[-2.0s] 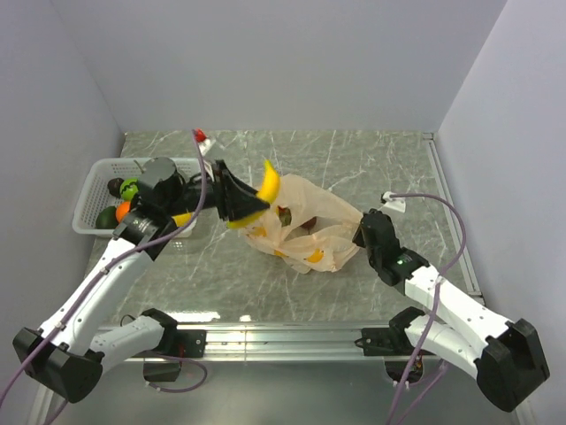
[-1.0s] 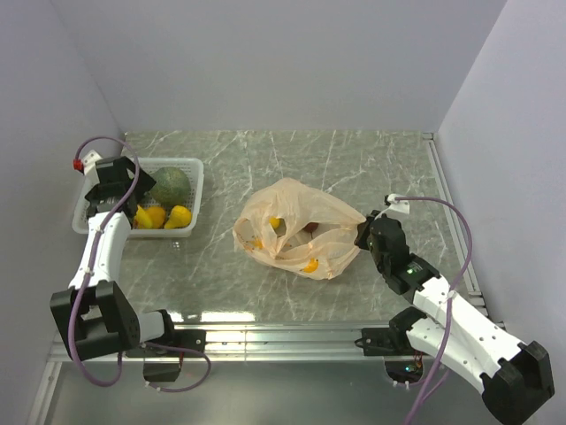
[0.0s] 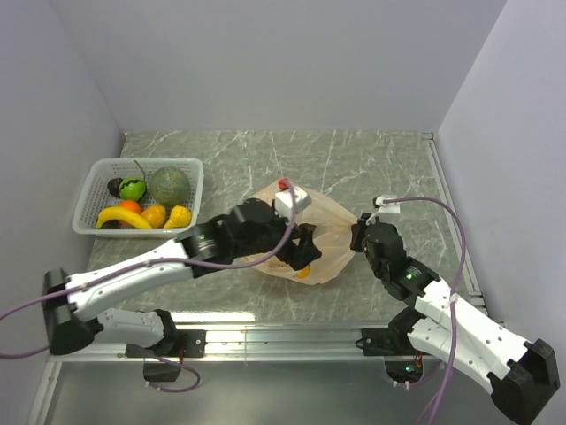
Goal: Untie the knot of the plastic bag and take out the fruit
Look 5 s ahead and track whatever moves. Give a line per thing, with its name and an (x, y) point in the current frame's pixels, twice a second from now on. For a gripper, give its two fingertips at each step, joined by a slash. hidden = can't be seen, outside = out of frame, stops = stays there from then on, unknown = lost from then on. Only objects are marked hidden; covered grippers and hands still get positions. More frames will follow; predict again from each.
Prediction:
translucent orange plastic bag: (299, 234) (298, 235) (293, 236) (290, 239) (289, 241) (293, 237) (293, 236) (294, 234) (297, 228) (294, 228) (289, 230)
robot's left gripper: (301, 234)/(320, 252) (286, 226)/(306, 234) (275, 231)/(301, 236) (280, 233)/(304, 232) (265, 223)/(286, 216) (266, 216)/(293, 211) (288, 223)/(312, 223) (283, 222)/(308, 220) (286, 213)/(311, 212) (288, 210)/(313, 210) (291, 212)/(315, 213)
robot's right gripper: (353, 225)/(353, 225) (347, 240)/(347, 240) (339, 251)/(357, 254) (315, 227)/(331, 226) (320, 273)/(329, 273) (327, 267)/(336, 267) (328, 248)/(338, 247) (334, 226)/(357, 226) (323, 221)/(342, 220) (332, 219)/(332, 219) (326, 236)/(326, 236)

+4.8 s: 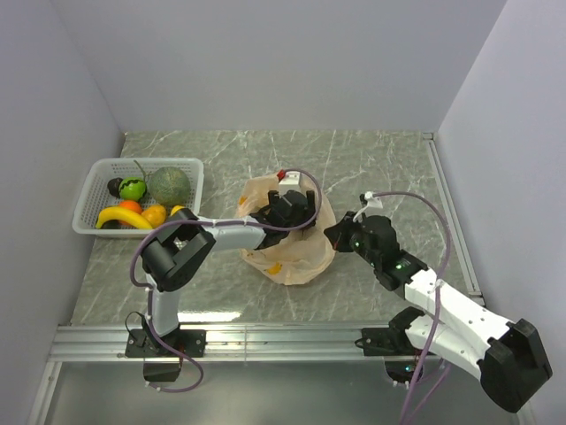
translucent orange plastic bag: (287, 230) (291, 231) (296, 231) (301, 231) (299, 232) (299, 232) (299, 232) (300, 232) (300, 228) (299, 222) (295, 222)
dark red round fruit: hidden hidden hidden hidden (164, 209) hidden (164, 220) (164, 220) (164, 220) (164, 220) hidden
robot's left gripper: (289, 210)/(313, 211) (296, 215)/(315, 216) (292, 217)/(308, 219) (249, 187)/(264, 185) (142, 211)/(161, 189) (205, 197)/(233, 190) (297, 223)/(312, 228) (291, 213)/(309, 219) (274, 190)/(301, 194) (283, 189)/(309, 194) (283, 198)/(307, 203)
robot's right gripper: (325, 230)/(325, 230) (328, 241)/(328, 241) (343, 233)/(343, 233) (348, 234)/(348, 234) (347, 237)/(347, 237) (347, 236)/(347, 236) (346, 236)/(346, 236) (343, 238)/(343, 238) (338, 243)/(338, 243) (331, 248)/(331, 248) (328, 251)/(328, 251)

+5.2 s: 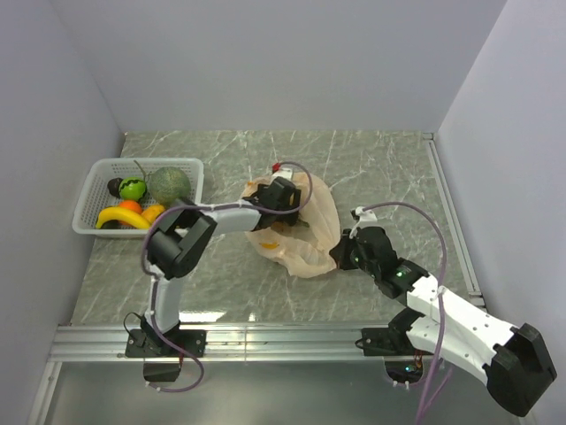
translucent orange plastic bag: (293, 225) (280, 240) (262, 248) (261, 248) (260, 248) (266, 244) (271, 234) (274, 232) (275, 231) (281, 228) (288, 225)
red berry cluster with leaves: (295, 221) (278, 235) (270, 239) (272, 237) (275, 234) (279, 230) (289, 228) hidden hidden (287, 218) (290, 218)
robot's left gripper: (270, 210)/(293, 213) (256, 216)/(284, 221) (256, 220)/(283, 227) (253, 223)/(280, 229) (250, 218)/(278, 224) (248, 226)/(276, 232) (256, 227)/(283, 234) (271, 217)/(295, 224) (275, 221)/(298, 227) (281, 225)/(283, 226) (282, 224)/(284, 224)
robot's right gripper: (330, 252)/(330, 252) (315, 216)/(337, 207) (282, 201)/(296, 191) (276, 198)/(288, 188) (266, 193)/(277, 179) (276, 191)/(276, 191) (305, 193)/(305, 193) (316, 205)/(316, 205) (321, 204)/(321, 204) (327, 194)/(327, 194) (331, 191)/(331, 191)

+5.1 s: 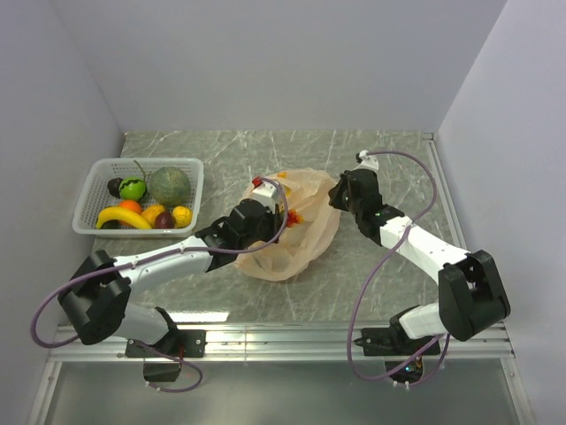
translucent orange plastic bag: (288, 225) (304, 221) (291, 223) (286, 219) (285, 219) (286, 222) (284, 216) (283, 213) (285, 217) (299, 213) (305, 215)
red berry cluster with leaves: (291, 218) (273, 235) (283, 186) (165, 180) (154, 208) stops
yellow mango: hidden hidden (298, 205) (301, 205) (301, 205) (299, 217) (295, 213) (293, 208) (294, 208) (308, 199) (307, 203)
robot's left gripper: (282, 224)/(284, 224) (267, 246)/(268, 247) (281, 195)/(282, 196) (164, 190)/(166, 189) (136, 212)/(157, 192) (237, 197)/(262, 195) (266, 209)/(291, 213) (254, 227)/(279, 229) (255, 233)/(279, 235) (253, 239)/(277, 241) (252, 239)/(276, 242)
robot's right gripper: (332, 191)/(332, 191) (363, 181)/(363, 181) (346, 196)/(346, 196) (345, 198)/(345, 198) (344, 198)/(344, 198) (346, 208)/(348, 208) (318, 194)/(338, 189) (288, 195)/(307, 187) (293, 188)/(309, 186) (328, 174)/(328, 174) (325, 195)/(325, 195)

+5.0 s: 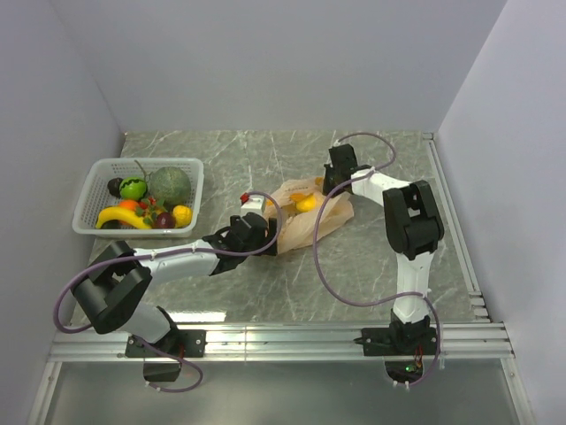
translucent orange plastic bag: (305, 215) (273, 235) (285, 232) (293, 236) (297, 236) (303, 232) (303, 234) (302, 235) (302, 234) (302, 234) (308, 233)
yellow mango: (307, 203) (281, 239) (289, 244) (304, 242) (307, 242) (309, 243) (309, 245) (309, 245) (308, 244) (307, 242) (278, 214)
robot's left gripper: (252, 239)/(276, 242) (249, 235)/(274, 238) (259, 237)/(284, 243) (266, 235)/(291, 241) (280, 238)/(306, 249) (287, 226)/(315, 229) (286, 216)/(312, 211) (294, 229)/(317, 225) (297, 233)/(322, 228) (296, 236)/(315, 232) (277, 207)/(297, 205)
robot's right gripper: (325, 195)/(325, 195) (294, 231)/(294, 231) (290, 211)/(305, 209) (324, 241)/(327, 241) (325, 255)/(325, 255) (326, 251)/(326, 251) (326, 255)/(326, 255) (327, 255)/(327, 255) (327, 255)/(327, 255) (327, 254)/(327, 254) (332, 255)/(332, 255)

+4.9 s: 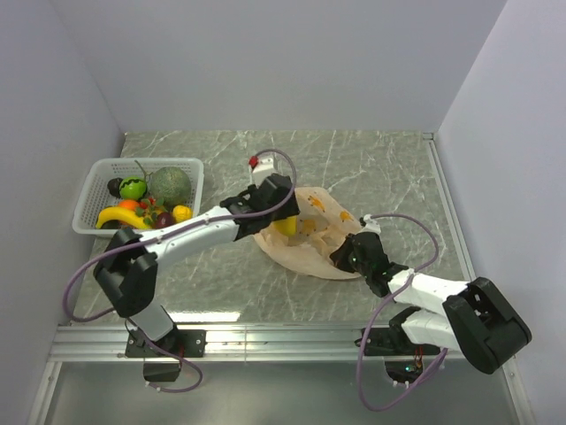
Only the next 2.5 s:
translucent orange plastic bag: (309, 234) (305, 228) (309, 219) (347, 202) (360, 200) (361, 200)
yellow mango: (285, 220) (237, 177) (148, 210) stops
robot's left gripper: (276, 209)/(296, 205) (232, 169)/(251, 167) (128, 212)/(144, 194) (116, 206)/(139, 181) (57, 179)/(95, 154) (26, 244)/(59, 212)
robot's right gripper: (331, 255)/(331, 255) (339, 241)/(339, 241) (346, 222)/(346, 222) (375, 192)/(392, 202) (420, 177)/(445, 191) (436, 196)/(466, 207)

